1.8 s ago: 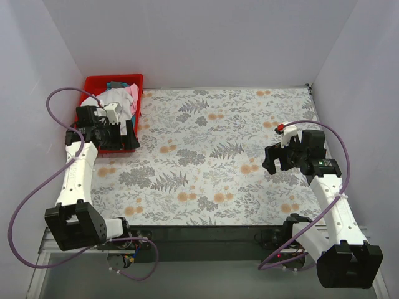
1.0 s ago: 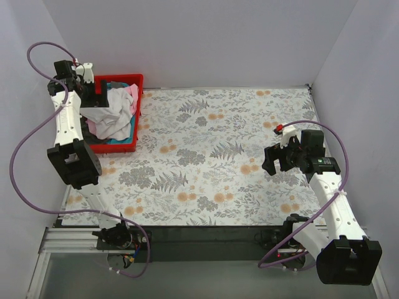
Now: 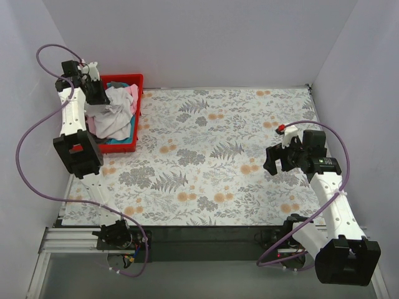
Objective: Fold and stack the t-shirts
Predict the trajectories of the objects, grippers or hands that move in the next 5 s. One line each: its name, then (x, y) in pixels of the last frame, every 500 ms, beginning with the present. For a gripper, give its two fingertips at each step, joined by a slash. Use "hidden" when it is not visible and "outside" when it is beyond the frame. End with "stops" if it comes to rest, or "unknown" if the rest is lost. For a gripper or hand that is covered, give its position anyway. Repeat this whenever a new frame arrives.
white t-shirt: (112, 113) (153, 119) (195, 125) (206, 150) (208, 152) (212, 153) (218, 155) (221, 161) (224, 164) stops
robot's left gripper: (109, 102)/(111, 102) (153, 53)/(154, 54) (160, 85)/(171, 92) (156, 137)/(169, 140) (154, 149)/(167, 151) (152, 148)/(167, 150) (152, 154)/(166, 157) (160, 155)/(163, 156) (167, 154)/(180, 158) (166, 158)/(178, 161) (174, 163)/(178, 163)
robot's right gripper: (264, 165)/(281, 157) (267, 164)/(284, 157) (269, 162)/(286, 156) (260, 168)/(274, 161) (260, 156)/(271, 151) (260, 154)/(268, 151) (271, 161)/(271, 161) (279, 181)/(279, 181) (254, 164)/(259, 155) (242, 148)/(249, 142) (242, 150)/(245, 148)

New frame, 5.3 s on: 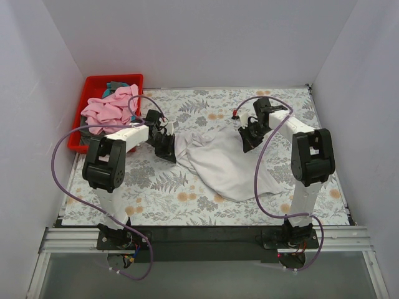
white t-shirt: (227, 165) (218, 173) (209, 181) (209, 181) (210, 180) (216, 174) (224, 163) (223, 165) (219, 173) stops
robot's left gripper: (175, 161)/(176, 162) (167, 139)/(168, 139) (164, 142)/(172, 142) (163, 144)/(175, 145) (164, 153)/(176, 154) (167, 140)/(169, 140) (161, 126)/(162, 126) (157, 148)/(158, 148) (156, 156)/(157, 156) (156, 145)/(157, 145) (155, 145)/(156, 145)
robot's right gripper: (244, 151)/(244, 151) (227, 166)/(227, 166) (230, 146)/(235, 142) (237, 162)/(244, 157) (240, 157)/(240, 157) (253, 133)/(253, 133) (266, 117)/(266, 117) (263, 151)/(263, 151) (256, 180)/(257, 175) (259, 181)/(262, 175) (260, 171)/(260, 171)

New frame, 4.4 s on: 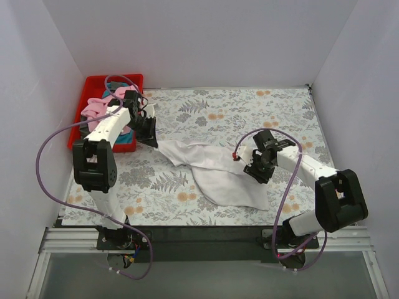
robot's left gripper: (156, 147)/(158, 147) (156, 146)/(157, 145) (158, 163)/(159, 163) (151, 164)/(161, 172) (152, 171)/(151, 181) (156, 174)/(153, 184) (156, 179)/(154, 185) (154, 177)/(153, 179) stops
robot's right gripper: (259, 182)/(262, 176) (259, 174)/(259, 174) (272, 174)/(272, 174) (271, 168)/(271, 168) (269, 169)/(269, 169) (268, 171)/(268, 171) (268, 173)/(268, 173) (261, 172)/(263, 166) (264, 178)/(265, 175) (264, 181)/(265, 176) (266, 186)/(267, 183)

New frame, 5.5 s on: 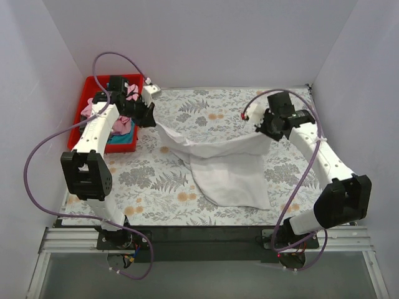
white t-shirt: (224, 166) (231, 106) (223, 81) (234, 116) (234, 165) (226, 199) (220, 186) (221, 175) (221, 179) (223, 185) (223, 186)
robot's left gripper: (156, 124)/(156, 125) (140, 63)/(142, 64) (140, 49)/(142, 50) (100, 75)/(103, 76) (99, 91)/(102, 92) (152, 127)/(153, 127) (164, 119)/(165, 120) (165, 118)/(166, 118) (168, 136)/(169, 136) (169, 165)/(170, 165) (169, 174)/(170, 174)
robot's right gripper: (272, 134)/(272, 134) (305, 60)/(305, 60) (326, 40)/(326, 40) (381, 62)/(381, 62) (354, 86)/(354, 86) (283, 129)/(283, 129) (273, 125)/(273, 125) (274, 118)/(274, 118) (278, 122)/(278, 122) (279, 133)/(279, 133) (279, 141)/(279, 141)

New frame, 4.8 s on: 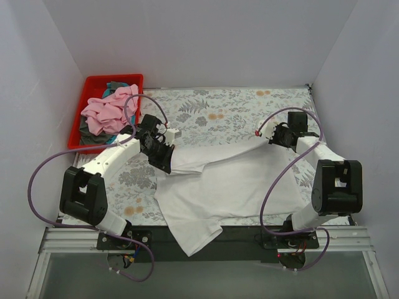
robot's left gripper: (169, 172)/(171, 172) (169, 175)/(170, 175) (167, 172)/(171, 174) (166, 157)/(169, 158) stops
robot's right gripper: (279, 137)/(279, 137) (278, 144)/(278, 144) (282, 150)/(286, 137) (274, 137)/(277, 131) (282, 144)/(289, 139) (276, 147)/(283, 144) (276, 149)/(281, 147) (281, 151)/(282, 151) (288, 151)/(288, 151) (287, 157)/(291, 156) (275, 145)/(276, 144)

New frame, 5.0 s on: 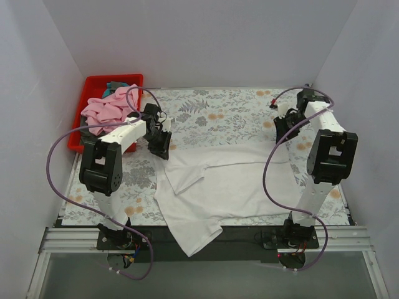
white t-shirt: (222, 188) (222, 172) (221, 158) (221, 158) (221, 158) (221, 158) (221, 158) (221, 158) (221, 159) (220, 162) (220, 164)
robot's left gripper: (166, 158)/(168, 159) (165, 160)/(167, 160) (167, 127)/(169, 127) (164, 134)/(177, 145) (164, 161)/(175, 172) (164, 168)/(174, 180) (171, 191)/(174, 200) (172, 192)/(175, 197) (173, 192)/(173, 193) (169, 203)/(170, 205) (169, 192)/(169, 193)
robot's right gripper: (277, 144)/(278, 144) (276, 151)/(277, 150) (275, 128)/(279, 125) (282, 148)/(290, 137) (287, 183)/(290, 175) (287, 184)/(289, 178) (288, 185)/(290, 179) (287, 187)/(289, 179) (285, 187)/(287, 180) (289, 183)/(289, 183) (289, 175)/(289, 175)

